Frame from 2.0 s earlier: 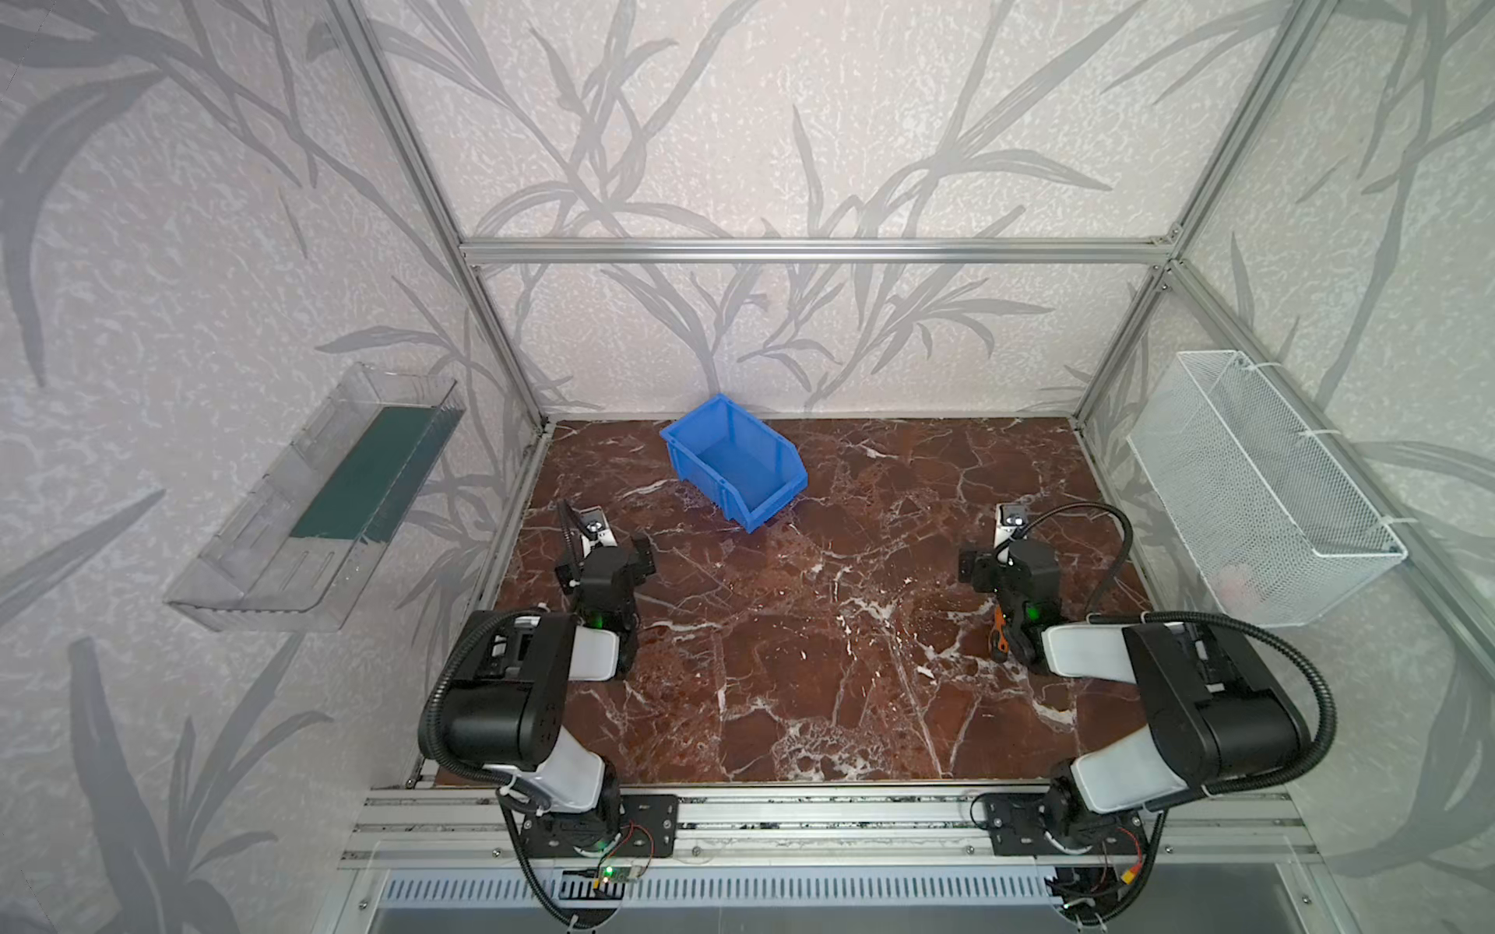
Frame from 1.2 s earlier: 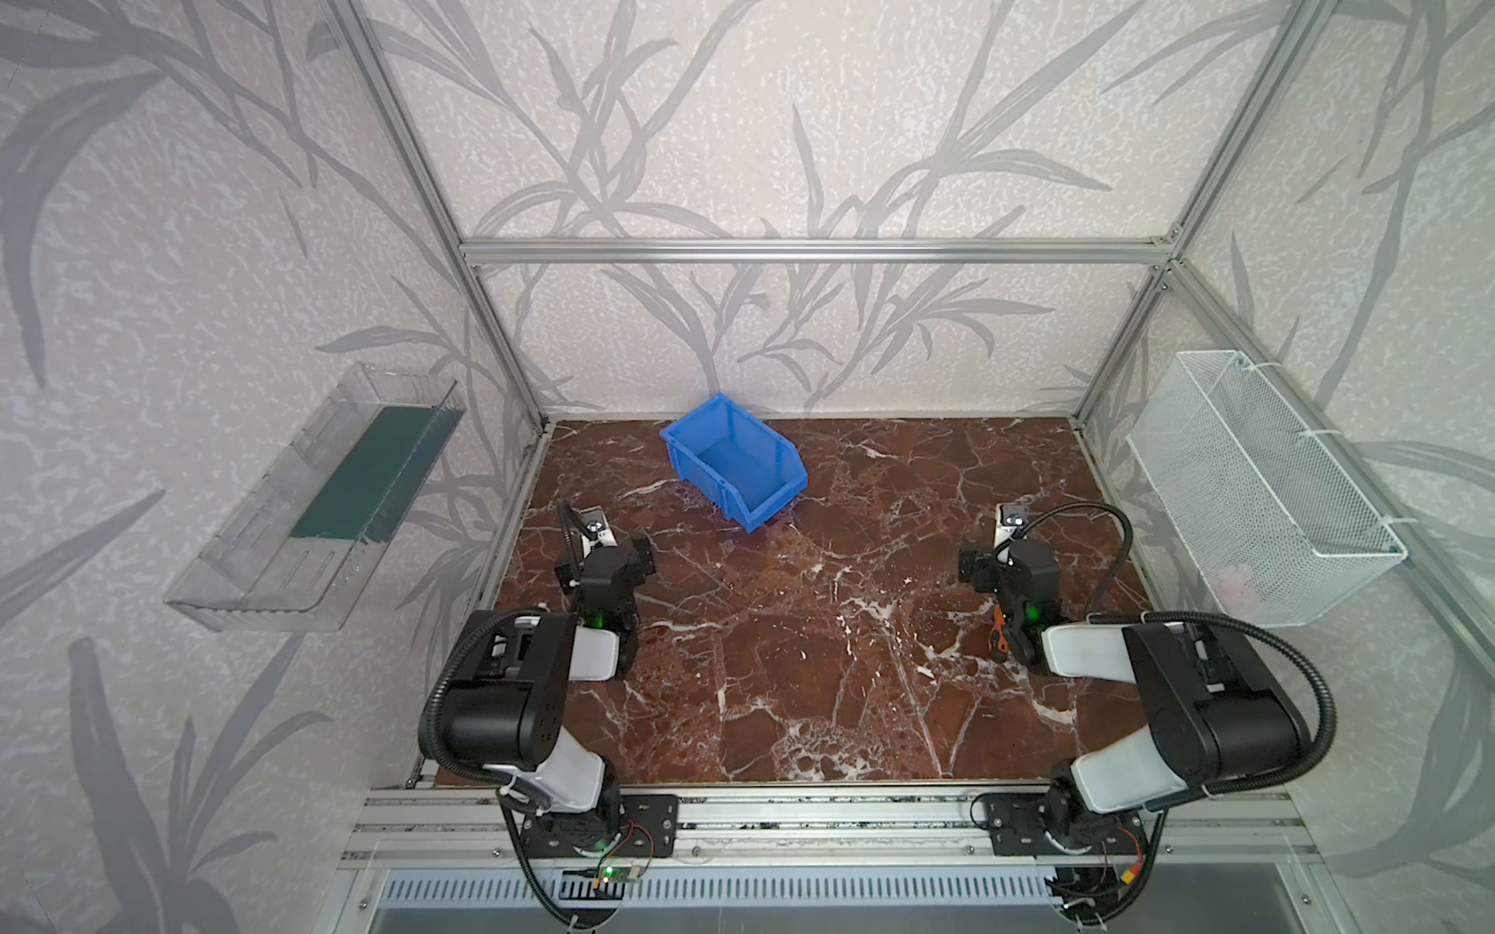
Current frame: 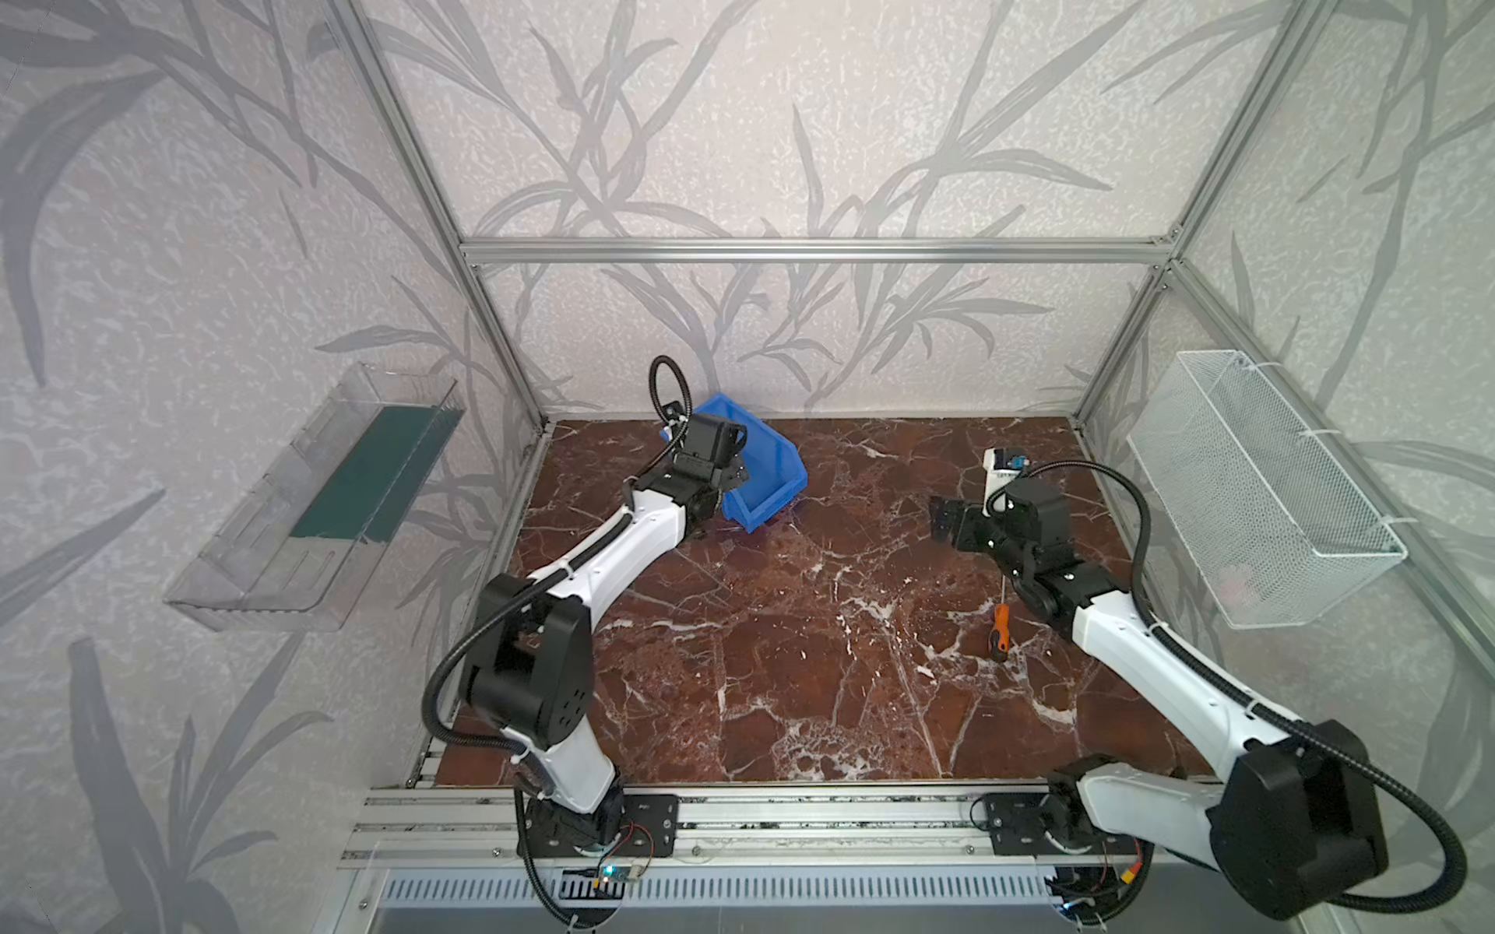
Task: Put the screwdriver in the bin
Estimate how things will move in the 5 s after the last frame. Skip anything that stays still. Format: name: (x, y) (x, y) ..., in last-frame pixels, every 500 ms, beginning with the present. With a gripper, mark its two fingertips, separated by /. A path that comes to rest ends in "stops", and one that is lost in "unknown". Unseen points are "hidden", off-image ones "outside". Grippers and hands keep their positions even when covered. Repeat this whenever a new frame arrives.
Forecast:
blue plastic bin: (733, 460) (743, 468) (767, 486) (822, 532) (857, 544) stops
orange-handled screwdriver: (1000, 626) (1000, 626) (1000, 626) (1000, 626) (1000, 626) (1000, 626) hidden hidden (985, 512) (886, 500) (862, 557)
robot's left gripper: (685, 474)/(728, 455) (716, 487)/(738, 478) (732, 497)/(737, 495) (782, 547)/(788, 547) (820, 554)/(846, 555) (850, 519)/(908, 539) (896, 561)/(949, 590) (885, 557)/(937, 590) (867, 524)/(922, 559) (763, 520)/(814, 524) (762, 537)/(808, 533)
robot's right gripper: (933, 500)/(987, 503) (939, 521)/(994, 523) (951, 520)/(1008, 526) (968, 528)/(1023, 547) (962, 545)/(1018, 563) (987, 573)/(1031, 588) (977, 630)/(1008, 641) (981, 632)/(996, 637) (967, 546)/(983, 549) (863, 536)/(877, 538) (845, 568)/(859, 573)

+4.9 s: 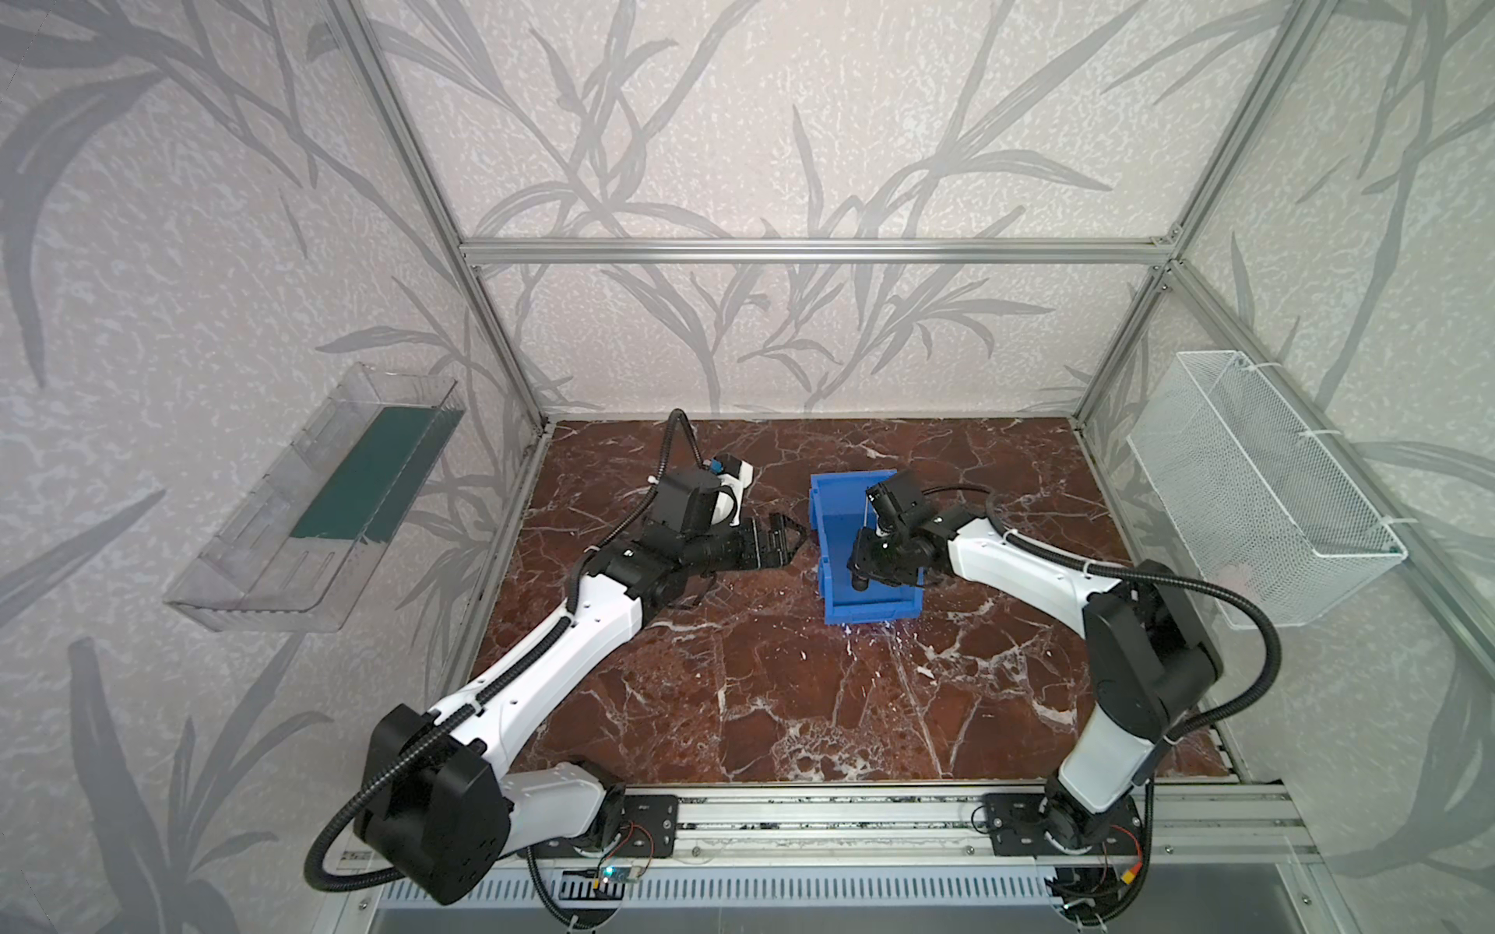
robot's left gripper: (761, 538)/(807, 534) (762, 536)/(808, 532) (725, 492)/(777, 490) (588, 505)/(653, 490) (532, 558)/(589, 532) (536, 561)/(586, 536) (564, 563)/(619, 545) (580, 550)/(636, 537) stops
robot's right gripper: (848, 565)/(862, 569) (834, 560)/(855, 568) (845, 492)/(898, 497) (992, 503)/(1054, 516) (1005, 550)/(1066, 566) (1008, 556)/(1069, 572) (1008, 554)/(1069, 571) (1005, 550)/(1066, 565) (985, 544)/(1045, 550) (956, 571)/(1013, 562) (971, 521)/(1026, 518)

